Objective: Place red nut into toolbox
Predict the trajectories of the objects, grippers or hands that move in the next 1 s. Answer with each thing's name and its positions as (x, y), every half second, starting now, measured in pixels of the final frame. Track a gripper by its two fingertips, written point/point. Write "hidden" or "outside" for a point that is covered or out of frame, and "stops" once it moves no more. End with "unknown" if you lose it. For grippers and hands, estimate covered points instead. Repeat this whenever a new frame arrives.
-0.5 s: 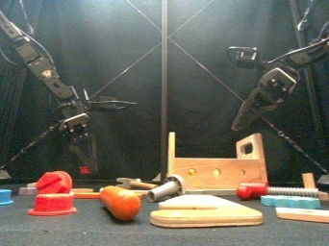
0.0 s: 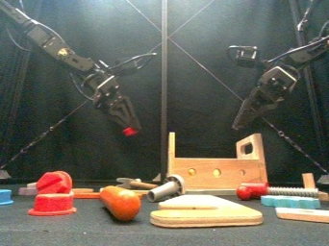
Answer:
red nut: (130, 131) (179, 122) (187, 138)
left gripper: (134, 132)/(139, 131) (184, 121)/(188, 119) (191, 137)/(196, 135)

